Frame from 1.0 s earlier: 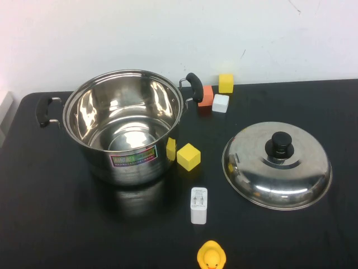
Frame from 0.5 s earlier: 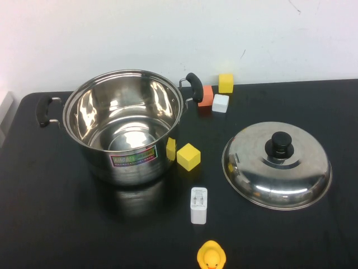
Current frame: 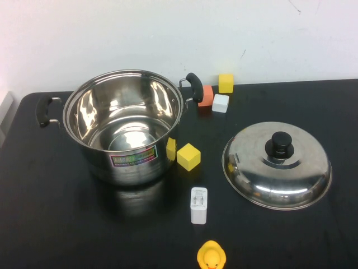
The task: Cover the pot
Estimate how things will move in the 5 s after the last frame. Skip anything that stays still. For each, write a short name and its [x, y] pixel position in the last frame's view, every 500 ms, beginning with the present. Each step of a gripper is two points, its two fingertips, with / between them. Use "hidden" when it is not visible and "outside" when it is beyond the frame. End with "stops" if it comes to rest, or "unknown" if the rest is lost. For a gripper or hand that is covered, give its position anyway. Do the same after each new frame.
steel lid with black knob: [277, 165] [277, 165] [277, 165] [277, 165] [277, 165] [276, 166] [276, 146] [237, 100] [154, 79] [125, 92] [133, 108]
robot's right gripper: outside outside outside [351, 86]/outside [280, 135]/[308, 125] [257, 151]/[280, 141] [258, 136]/[273, 130] [235, 42]/[250, 28] [124, 39]/[134, 23] [110, 75]/[120, 63] [108, 83]/[117, 72]

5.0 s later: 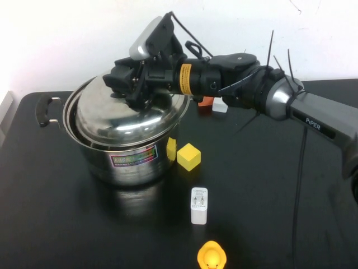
steel lid with black knob: [133, 108] [125, 103] [125, 103] [122, 107] stops
robot's right gripper: [108, 83]/[117, 72] [104, 81]/[115, 70] [105, 81]/[115, 70] [104, 89]/[114, 79] [106, 63]/[110, 54] outside [234, 39]/[234, 38] outside outside outside outside

